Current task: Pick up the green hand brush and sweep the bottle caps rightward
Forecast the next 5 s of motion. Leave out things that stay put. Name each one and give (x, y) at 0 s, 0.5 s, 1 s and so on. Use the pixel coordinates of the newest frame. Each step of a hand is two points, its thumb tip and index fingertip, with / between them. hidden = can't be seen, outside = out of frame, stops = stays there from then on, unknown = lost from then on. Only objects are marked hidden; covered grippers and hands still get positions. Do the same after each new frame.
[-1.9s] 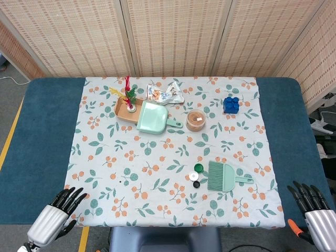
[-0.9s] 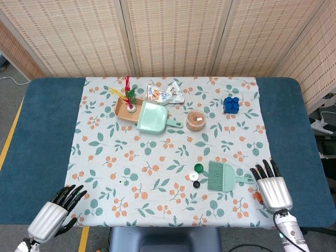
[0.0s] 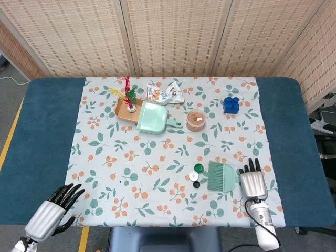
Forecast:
green hand brush: (227, 177) (227, 177) (227, 179) (226, 179) (228, 179) (213, 184) (189, 187) (191, 183) (201, 175) (216, 164) (229, 154)
left robot hand: (74, 217)/(85, 190) (75, 217)/(85, 190) (75, 216)/(85, 190) (74, 216)/(85, 189) (74, 216)/(84, 189) (74, 216)/(84, 189) (73, 216)/(83, 189) (72, 215)/(82, 187) (72, 212)/(81, 184) (72, 210)/(82, 183) (72, 207)/(81, 181)
right robot hand: (246, 182)/(240, 169) (245, 182)/(239, 170) (244, 182)/(238, 171) (244, 181)/(238, 171) (247, 180)/(241, 170) (231, 180)/(223, 173) (208, 182)/(207, 173) (209, 177)/(209, 169) (219, 168)/(218, 160) (233, 157)/(233, 149) (246, 147)/(246, 139)

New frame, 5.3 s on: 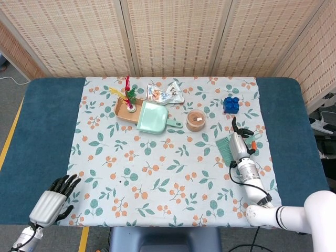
green hand brush: (236, 148) (253, 146) (258, 143) (249, 151) (250, 155) (249, 150) (246, 153) (249, 150) (255, 144) (250, 140) (223, 170)
black bottle cap: hidden (246, 165) (247, 165) (247, 165) hidden (247, 165) hidden hidden hidden hidden (258, 151)
right robot hand: (254, 142)/(253, 134) (272, 139)/(272, 131) (277, 138)/(278, 130) (270, 142)/(270, 134) (268, 144)/(265, 137) (266, 139)/(263, 134) (263, 141)/(260, 135) (266, 138)/(263, 133) (271, 133)/(268, 128) (267, 135)/(266, 127) (244, 164)/(235, 155)

